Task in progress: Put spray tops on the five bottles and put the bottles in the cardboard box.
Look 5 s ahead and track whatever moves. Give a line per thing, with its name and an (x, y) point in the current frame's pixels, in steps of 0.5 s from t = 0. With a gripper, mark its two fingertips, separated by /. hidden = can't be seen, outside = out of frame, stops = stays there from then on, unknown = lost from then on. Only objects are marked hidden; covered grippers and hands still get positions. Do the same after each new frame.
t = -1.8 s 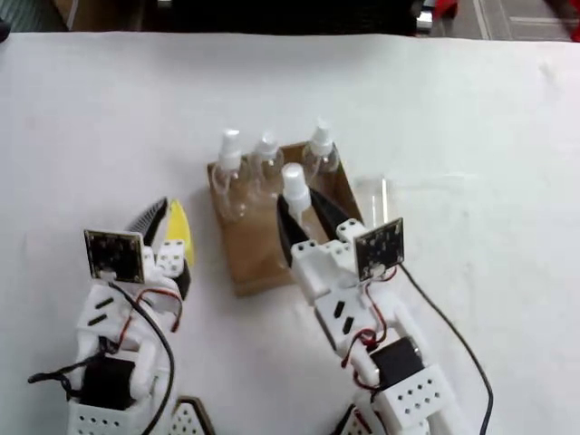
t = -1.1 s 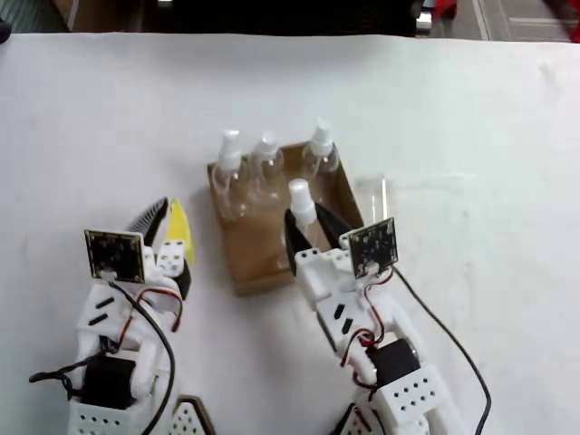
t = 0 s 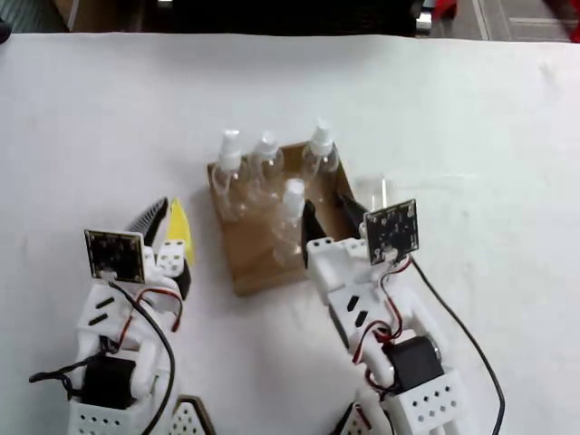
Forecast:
right gripper: (307, 199)/(340, 194) (308, 180)/(333, 172) (277, 188)/(303, 177) (274, 188)/(306, 177) (273, 189)/(292, 182) (271, 192)/(291, 184) (272, 195)/(291, 187) (277, 196)/(309, 181) (304, 210)/(341, 193) (344, 234)/(375, 221) (384, 258)/(410, 250)

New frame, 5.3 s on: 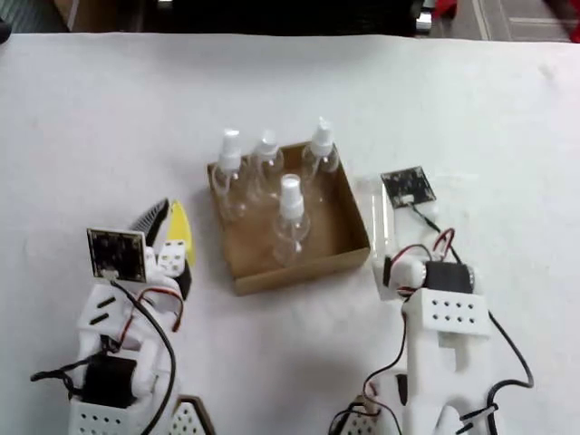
right gripper: (384, 261)/(410, 254) (368, 247)/(399, 240) (370, 245)/(401, 239) (362, 240)/(395, 233) (356, 231)/(388, 224) (352, 231)/(384, 223) (352, 231)/(385, 223) (352, 230)/(385, 222) (353, 233)/(386, 225) (355, 233)/(388, 225) (352, 236)/(384, 228)

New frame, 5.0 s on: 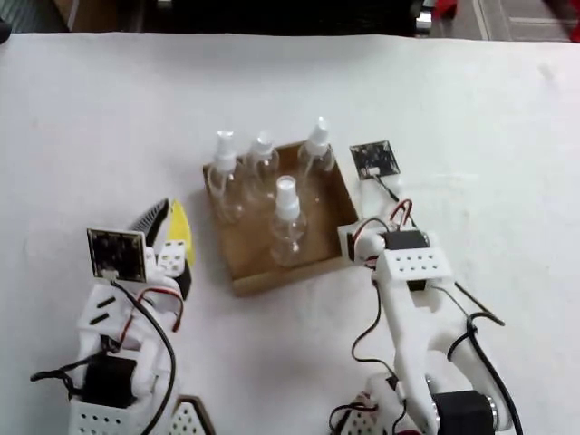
clear bottle with spray top: (288, 222) (284, 229) (277, 231) stops
clear bottle with spray top: (315, 161) (321, 171) (322, 178) stops
clear bottle without top: (381, 221) (381, 221) (382, 222) (382, 223) (382, 223) (384, 224) (384, 226) (384, 228) (385, 229) (386, 231) (392, 233)
left gripper: (168, 199)/(176, 199) (168, 199)/(176, 199) (168, 199)/(176, 199) (168, 199)/(176, 199) (168, 199)/(176, 199) (168, 199)/(190, 199) (174, 203)/(210, 205) (183, 209)/(227, 214) (187, 211)/(234, 217) stops
right gripper: (352, 236)/(384, 228) (349, 248)/(381, 240) (345, 255)/(377, 246) (343, 258)/(374, 249) (344, 259)/(376, 250) (361, 236)/(395, 231) (375, 233)/(409, 228) (382, 254)/(412, 246) (380, 262)/(409, 254) (377, 262)/(403, 255) (385, 264)/(407, 258)

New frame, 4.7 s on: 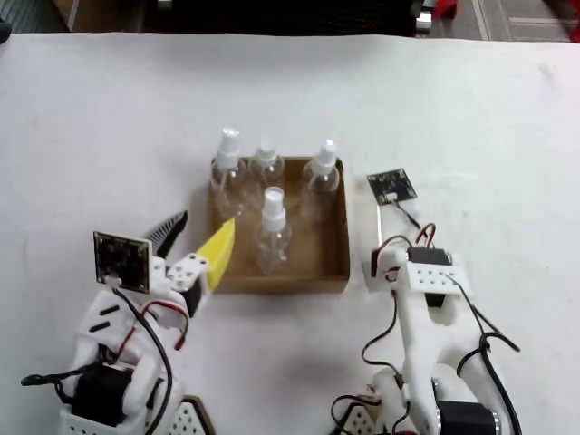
clear bottle without top: (386, 232) (397, 234) (401, 221) (502, 220) (564, 285) (507, 281) (456, 293) (432, 287) (428, 287) stops
right gripper: (377, 263)/(401, 256) (391, 264)/(411, 259) (411, 258)/(429, 248) (528, 256)/(545, 243) outside (546, 292)/(547, 272) (494, 296)/(491, 276) (471, 291)/(469, 268) (473, 289)/(489, 272) (472, 286)/(499, 286) (468, 280)/(494, 297)

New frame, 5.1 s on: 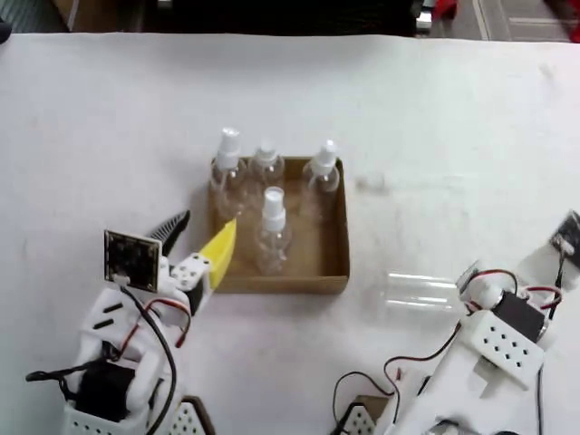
clear bottle without top: (428, 291) (427, 292) (426, 295) (416, 290) (401, 287) (401, 290) (400, 291) (398, 289) stops
right gripper: (468, 279)/(493, 299) (439, 272)/(466, 293) (442, 278)/(466, 300) (440, 271)/(461, 295) (437, 267)/(456, 290) (436, 273)/(456, 294) (423, 276)/(446, 293) (407, 258)/(431, 275) (413, 250)/(436, 266) (406, 263)/(431, 277) (401, 270)/(426, 283)

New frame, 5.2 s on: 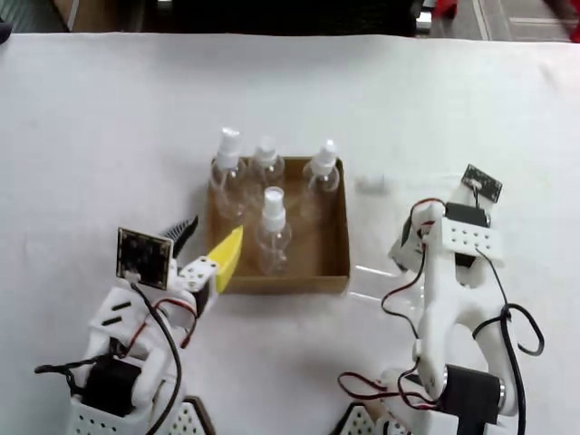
clear bottle without top: (394, 287) (394, 287) (396, 288) (393, 282) (391, 284) (391, 292) (391, 298) (390, 304) (398, 301) (417, 283) (437, 265)
left gripper: (198, 217)/(243, 227) (198, 217)/(243, 227) (198, 217)/(243, 227) (198, 217)/(243, 227) (201, 218)/(246, 228) (205, 220)/(251, 231) (203, 220)/(248, 232) (200, 221)/(245, 233) (195, 221)/(241, 231) (186, 219)/(233, 227) (177, 217)/(225, 223)
right gripper: (401, 270)/(426, 283) (480, 237)/(507, 254) (450, 328)/(464, 295) (438, 301)/(455, 280) (432, 281)/(451, 279) (427, 271)/(449, 287) (416, 275)/(437, 290) (405, 280)/(426, 294) (404, 270)/(424, 282) (419, 238)/(438, 248) (433, 205)/(452, 213)

